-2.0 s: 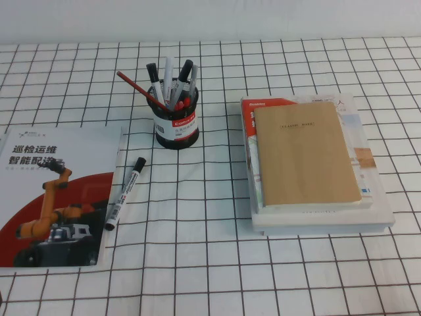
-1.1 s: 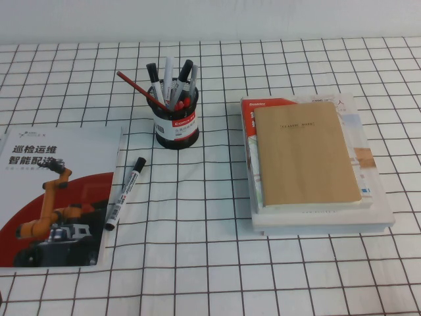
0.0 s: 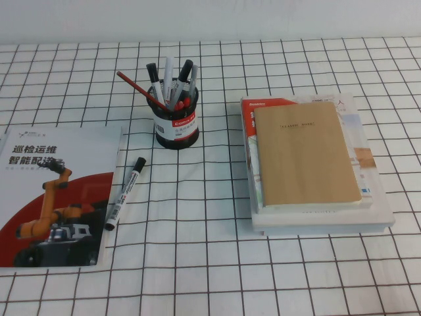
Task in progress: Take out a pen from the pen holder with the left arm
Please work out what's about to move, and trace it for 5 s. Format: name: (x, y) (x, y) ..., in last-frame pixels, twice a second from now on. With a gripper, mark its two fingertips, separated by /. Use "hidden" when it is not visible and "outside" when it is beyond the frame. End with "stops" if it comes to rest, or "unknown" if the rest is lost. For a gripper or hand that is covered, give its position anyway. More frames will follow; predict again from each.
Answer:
black robot gripper: outside outside outside outside (7, 154)/(46, 149) (28, 165)/(67, 154) (68, 130)/(109, 133) (89, 96)/(125, 89) (105, 82)/(136, 68) (110, 81)/(138, 66) (124, 73)/(133, 71)

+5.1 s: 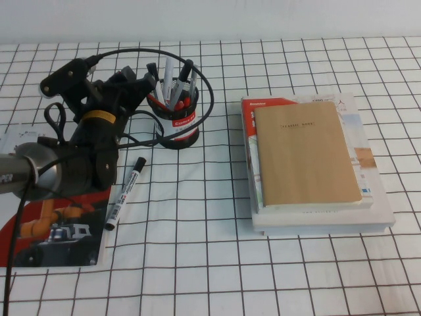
red pencil: (151, 98) (157, 97) (155, 86) (137, 80) (111, 142) (116, 212) (134, 215) (136, 214) stops
black robot gripper: (127, 70)/(132, 72) (131, 63)/(136, 66) (126, 38)/(132, 42) (118, 18)/(124, 23) (113, 80)/(120, 81) (135, 158)/(143, 160) (154, 165)/(161, 167) (156, 168)/(164, 170) (149, 163)/(163, 168) (141, 155)/(161, 162) (97, 160)/(126, 165)

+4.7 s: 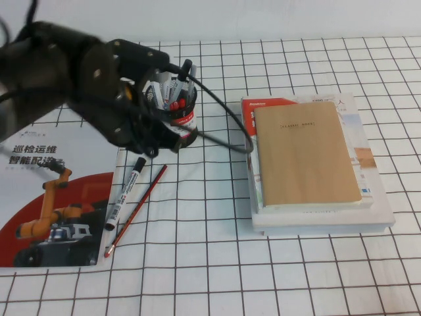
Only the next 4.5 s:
black robot gripper: (135, 151)/(154, 156) (71, 167)/(107, 171) (23, 217)/(62, 206) outside outside outside outside outside outside outside

